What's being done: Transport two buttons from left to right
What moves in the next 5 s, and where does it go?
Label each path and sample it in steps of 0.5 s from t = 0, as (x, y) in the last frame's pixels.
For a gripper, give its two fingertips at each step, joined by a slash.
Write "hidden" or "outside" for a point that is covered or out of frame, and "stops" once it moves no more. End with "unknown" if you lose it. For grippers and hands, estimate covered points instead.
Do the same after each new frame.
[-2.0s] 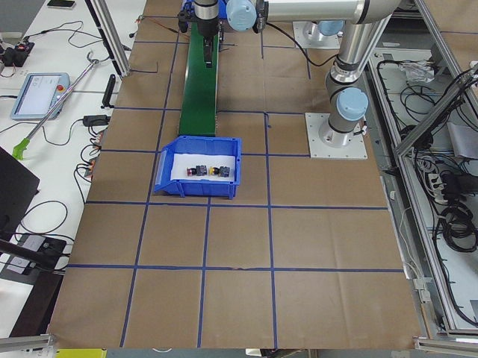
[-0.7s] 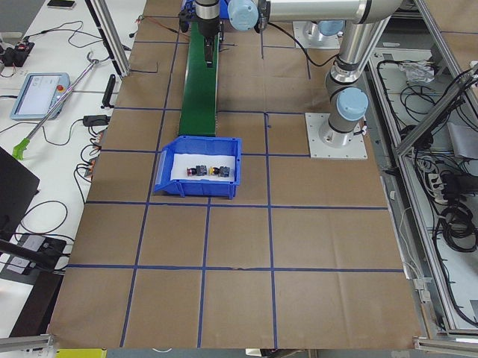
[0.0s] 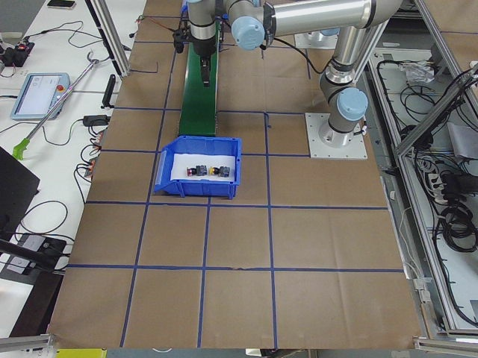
yellow-capped push button: (220, 172) (220, 172) (220, 172) (220, 172) (220, 172) (220, 172) (220, 172) (218, 169) (214, 162) (203, 142) (193, 123)
robot's left gripper: (206, 95)/(207, 77) (213, 132)/(214, 111) (218, 151)/(219, 131) (216, 164)/(217, 145) (215, 174)/(216, 155) (214, 179)/(216, 161) (215, 179)/(216, 163) (215, 175)/(216, 169) (211, 169)/(211, 163) (201, 155)/(202, 147) (189, 129)/(189, 122)

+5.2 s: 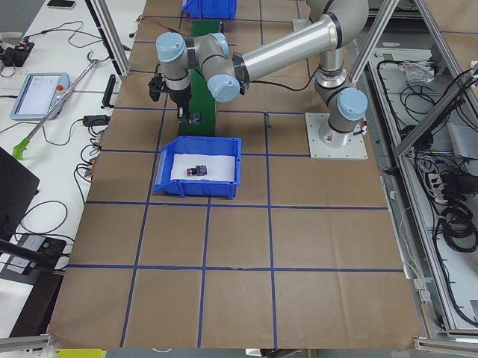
yellow-capped push button: (190, 118) (189, 117) (188, 116) (191, 115) (193, 113) (193, 112) (193, 110) (193, 107) hidden hidden hidden
robot's left gripper: (186, 124)/(187, 118) (184, 119)/(184, 113) (184, 121)/(184, 115) (189, 119)/(189, 113) (188, 118)/(189, 111) (184, 111)/(184, 95) (181, 97)/(182, 81) (176, 122)/(179, 103) (177, 150)/(181, 130) (173, 166)/(178, 146) (179, 172)/(183, 153)

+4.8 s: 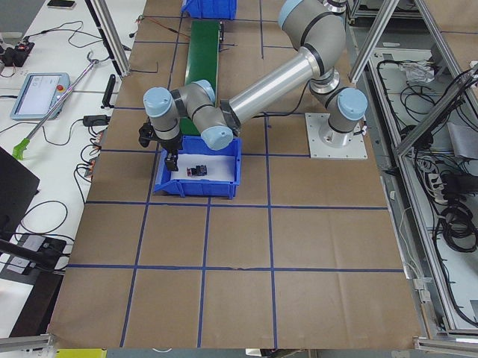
yellow-capped push button: hidden hidden hidden (194, 89) (195, 85) (196, 81) (196, 78) hidden hidden hidden hidden
red-capped push button: (196, 171) (196, 171) (196, 171) (196, 171) (196, 170) (196, 169) (195, 164) (192, 152) (190, 137) (188, 120) (187, 102)
robot's left gripper: (176, 169)/(180, 150) (181, 174)/(185, 156) (185, 177)/(189, 159) (187, 178)/(190, 161) (188, 176)/(190, 165) (189, 174)/(190, 166) (186, 170)/(188, 162) (183, 158)/(185, 150) (177, 147)/(179, 138) (172, 122)/(173, 114) (177, 103)/(178, 96)

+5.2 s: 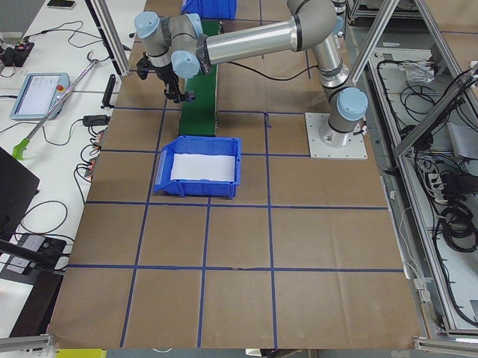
red-capped push button: (186, 96) (189, 105) (192, 112) (194, 113) (194, 111) (194, 108) (195, 103) (195, 99) (195, 95) (196, 91) (196, 87)
robot's left gripper: (178, 105)/(179, 99) (180, 114)/(182, 107) (186, 115)/(187, 109) (185, 116)/(187, 109) (174, 112)/(178, 97) (173, 92)/(178, 77) (182, 80)/(186, 64) (186, 72)/(190, 56) (190, 68)/(194, 53) (200, 71)/(204, 56) (201, 71)/(204, 56)
robot's right gripper: outside outside (223, 7)/outside (222, 11)/(222, 1) (216, 17)/(217, 6) (200, 23)/(201, 13) (200, 26)/(201, 16) (200, 31)/(201, 21) (200, 36)/(201, 27) (200, 41)/(202, 32) (201, 42)/(202, 35)

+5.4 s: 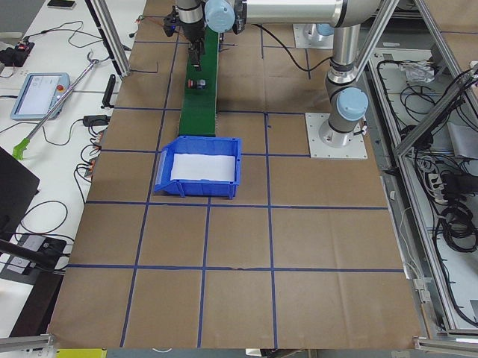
red-capped push button: (196, 84) (197, 81) (197, 78) (197, 75) (198, 72) (198, 69) (198, 67) (198, 64) (199, 61) (199, 58) (199, 55)
robot's left gripper: (199, 71)/(202, 56) (198, 71)/(202, 56) (197, 72)/(201, 56) (199, 75)/(202, 60) (203, 86)/(206, 70) (200, 85)/(203, 70) (199, 80)/(200, 64) (198, 79)/(199, 62) stops
robot's right gripper: (201, 30)/(201, 26) outside outside outside outside (222, 2)/outside (224, 4)/(224, 0) outside outside outside outside

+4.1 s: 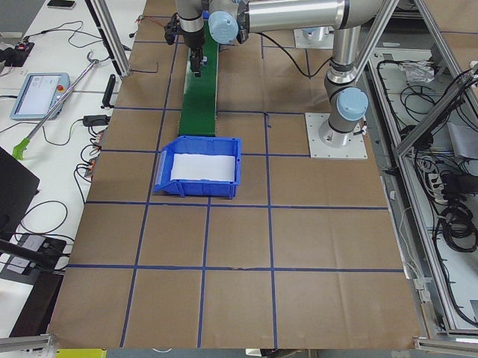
red-capped push button: (199, 60) (199, 58) (199, 55) (199, 52) (200, 49) (200, 46) (200, 43) (200, 40) (201, 38) (201, 35) hidden
robot's right gripper: outside outside outside outside outside outside outside (207, 8)/outside (201, 25)/(203, 16) (200, 33)/(201, 24) (201, 36)/(202, 27)

